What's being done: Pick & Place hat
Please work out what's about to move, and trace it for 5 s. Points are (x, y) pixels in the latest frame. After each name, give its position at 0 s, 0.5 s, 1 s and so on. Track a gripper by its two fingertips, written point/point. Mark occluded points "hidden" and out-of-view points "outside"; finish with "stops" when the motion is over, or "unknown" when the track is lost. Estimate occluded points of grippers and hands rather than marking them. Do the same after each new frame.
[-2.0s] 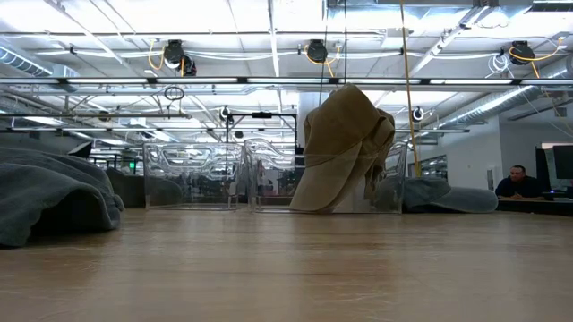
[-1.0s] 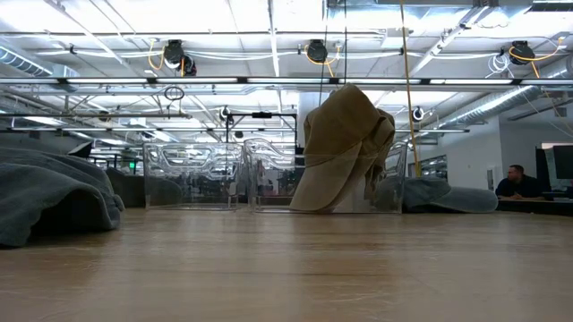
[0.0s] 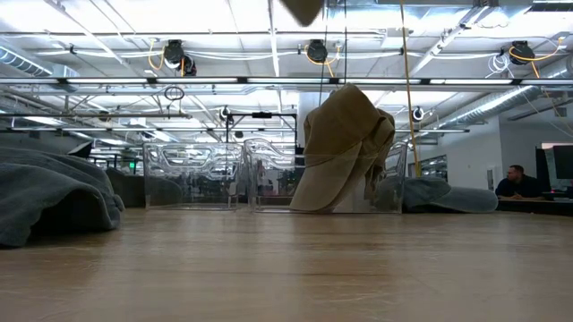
tan baseball cap: (303, 4) (289, 3) (276, 2) (282, 12) (294, 44) (301, 73) (302, 91) (302, 109) (299, 129) (296, 145) (295, 146)
right gripper: outside outside outside outside (285, 13)/(290, 15) (286, 23)/(291, 25) (288, 40)/(294, 42) (290, 58)/(296, 60) (290, 77)/(300, 80) (292, 82)/(306, 87) (311, 37)/(326, 47)

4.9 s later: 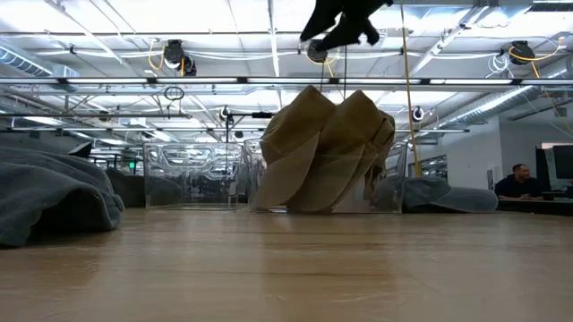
dark gray baseball cap: (432, 195) (432, 195) (432, 195) (432, 195) (432, 195) (432, 195) (432, 195) (434, 193) (447, 182) (460, 172) (461, 136)
right gripper: (301, 39)/(316, 50) (353, 30)/(365, 32) (389, 47)/(398, 49) (425, 63)/(432, 66) (438, 81)/(450, 85) (458, 112)/(477, 119) (446, 135)/(462, 142) (421, 147)/(429, 152) (430, 145)/(437, 149) (439, 143)/(444, 146) (440, 109)/(444, 111)

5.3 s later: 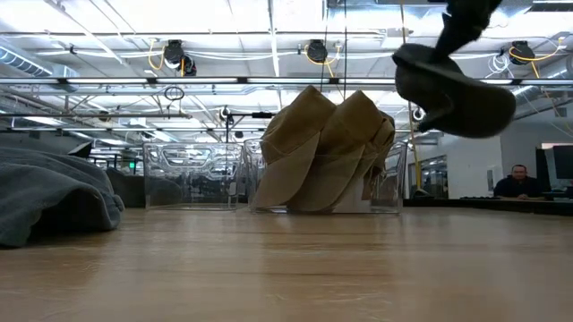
dark gray baseball cap: (450, 93) (389, 53) (356, 28) (322, 4) (322, 3) (324, 2) (328, 1) (330, 0) hidden hidden hidden
right gripper: (433, 59)/(438, 61) (378, 21)/(382, 23) outside outside outside outside outside outside outside outside outside

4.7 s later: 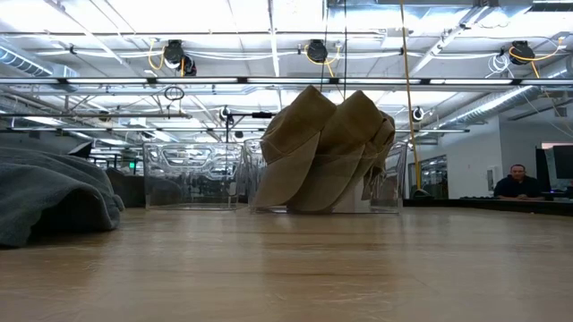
dark gray baseball cap: hidden hidden (116, 23) (128, 23) (143, 25) (174, 23) (189, 61) (198, 94) (210, 124) (216, 146) (218, 152)
left gripper: outside outside outside outside outside outside outside (199, 59)/(203, 57) (210, 87)/(214, 86) (214, 112)/(219, 111) (220, 119)/(224, 118)

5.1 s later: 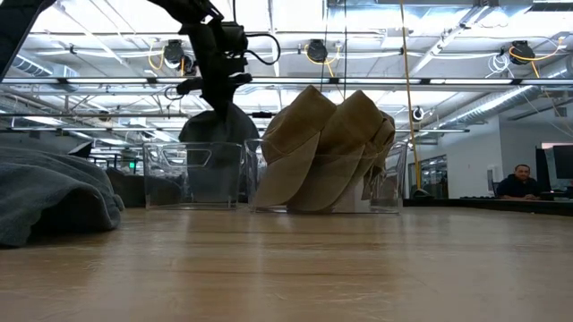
left gripper: (221, 120)/(226, 119) (218, 120)/(228, 117) (214, 113)/(229, 107) (211, 73)/(219, 69) (184, 29)/(187, 26) outside outside outside outside outside (93, 134)/(107, 136)

